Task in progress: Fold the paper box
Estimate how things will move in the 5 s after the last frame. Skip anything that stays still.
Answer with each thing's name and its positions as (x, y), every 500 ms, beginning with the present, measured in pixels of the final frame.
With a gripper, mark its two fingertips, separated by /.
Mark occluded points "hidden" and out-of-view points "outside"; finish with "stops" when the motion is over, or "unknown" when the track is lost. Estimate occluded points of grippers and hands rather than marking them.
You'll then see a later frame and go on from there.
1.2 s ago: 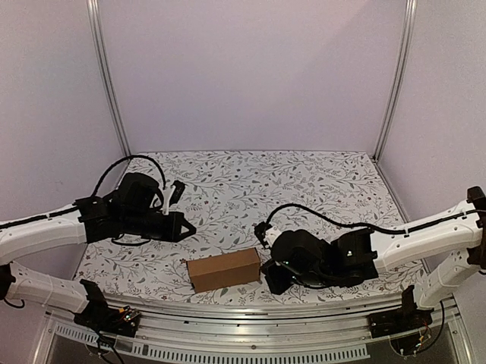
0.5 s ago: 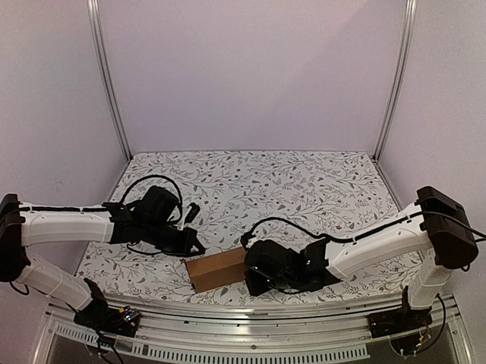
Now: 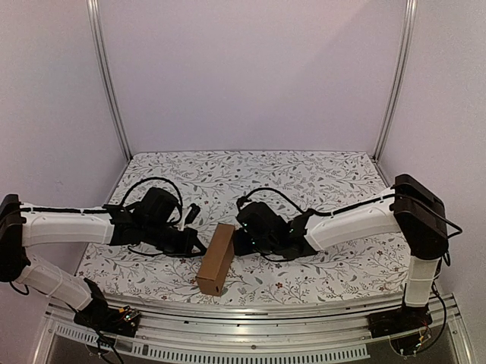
brown cardboard box: (216, 259) (220, 258) (226, 259) (229, 257) (243, 264) (247, 265) (247, 265) (252, 253) (250, 245) stops
robot's left gripper: (206, 252)/(206, 252) (207, 250)/(208, 250) (214, 249)/(214, 249) (219, 247)/(219, 247) (225, 247)/(225, 247) (219, 243)/(219, 243) (225, 253)/(226, 253) (236, 244)/(236, 244) (233, 225)/(234, 225) (203, 197)/(225, 198) (154, 168)/(183, 172)
robot's right gripper: (237, 237)/(237, 237) (243, 248)/(243, 248) (233, 254)/(233, 254) (237, 256)/(237, 256) (270, 251)/(270, 251) (283, 242)/(283, 242) (276, 257)/(276, 257) (268, 245)/(269, 245) (268, 234)/(272, 233) (275, 214)/(305, 206) (316, 183)/(348, 175)

